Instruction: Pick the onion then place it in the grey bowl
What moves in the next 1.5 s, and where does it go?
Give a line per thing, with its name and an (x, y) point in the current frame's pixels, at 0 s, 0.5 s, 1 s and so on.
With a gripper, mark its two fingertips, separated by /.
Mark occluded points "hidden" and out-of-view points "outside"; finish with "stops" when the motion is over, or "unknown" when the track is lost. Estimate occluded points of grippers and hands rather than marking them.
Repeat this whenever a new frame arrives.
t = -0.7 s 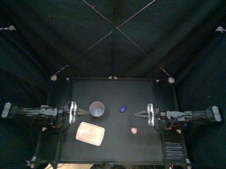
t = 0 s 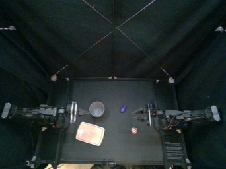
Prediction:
right gripper: (132, 113)/(132, 117) (132, 118)/(132, 126) (134, 126)/(134, 133) (134, 127)/(134, 133)

